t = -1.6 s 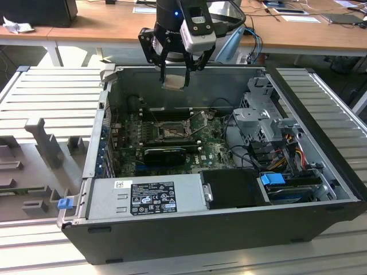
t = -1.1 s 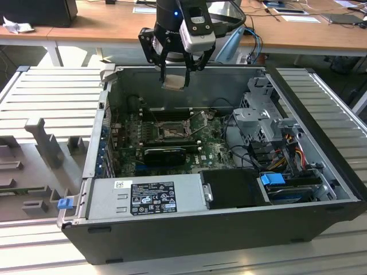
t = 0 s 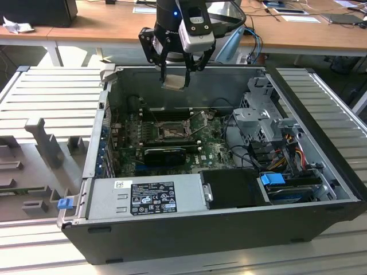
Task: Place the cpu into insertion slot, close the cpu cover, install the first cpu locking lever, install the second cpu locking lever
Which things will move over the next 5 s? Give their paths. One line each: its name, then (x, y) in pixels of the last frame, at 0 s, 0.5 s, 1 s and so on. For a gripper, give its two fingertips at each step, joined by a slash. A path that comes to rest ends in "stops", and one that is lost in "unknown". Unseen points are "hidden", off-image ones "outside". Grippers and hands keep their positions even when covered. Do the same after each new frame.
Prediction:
gripper: (185, 85)/(165, 82) (186, 85)/(166, 81) (186, 86)/(166, 81) (186, 86)/(167, 81) (186, 86)/(167, 81) (186, 86)/(167, 81) (186, 86)/(167, 81) (187, 87)/(168, 81) (187, 88)/(169, 81) (187, 90)/(171, 82) (187, 93)/(173, 84)

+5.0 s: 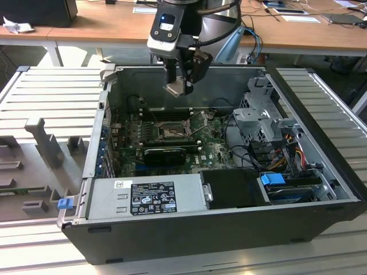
silver square CPU chip: (177, 87) (177, 89) (177, 91) (177, 94) (177, 96) (177, 98) (177, 99) (177, 101) (177, 104) (177, 107) (177, 110)
gripper: (187, 93)/(173, 84) (186, 96)/(173, 86) (186, 99)/(174, 89) (185, 101)/(175, 90) (185, 103)/(176, 91) (184, 105)/(177, 93) (183, 107)/(178, 95) (182, 109)/(179, 97) (181, 112)/(179, 99) (181, 115)/(179, 103) (181, 119)/(179, 106)

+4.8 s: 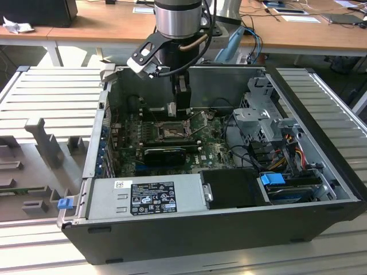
silver square CPU chip: (177, 109) (177, 112) (177, 114) (177, 116) (176, 119) (176, 123) (176, 123) (175, 123) (173, 124) stops
gripper: (181, 117)/(179, 105) (180, 120)/(178, 108) (180, 121)/(178, 109) (180, 124)/(178, 112) (180, 128)/(177, 116) (179, 130)/(177, 118) (179, 131)/(176, 118) (177, 130)/(175, 118) (175, 131)/(173, 119) (174, 134)/(172, 122) (174, 135)/(172, 124)

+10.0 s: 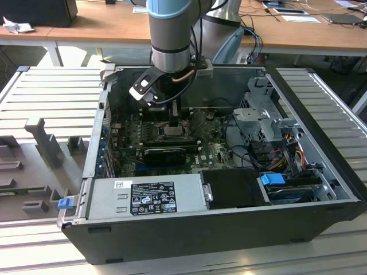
gripper: (174, 126)/(174, 126) (175, 126)/(175, 126) (175, 125)/(175, 124) (175, 124)/(175, 124) (176, 123)/(176, 123) (177, 122)/(176, 122) (180, 121)/(180, 121) (184, 120)/(184, 119) (186, 114)/(186, 114) (193, 113)/(193, 113) (205, 113)/(205, 113)

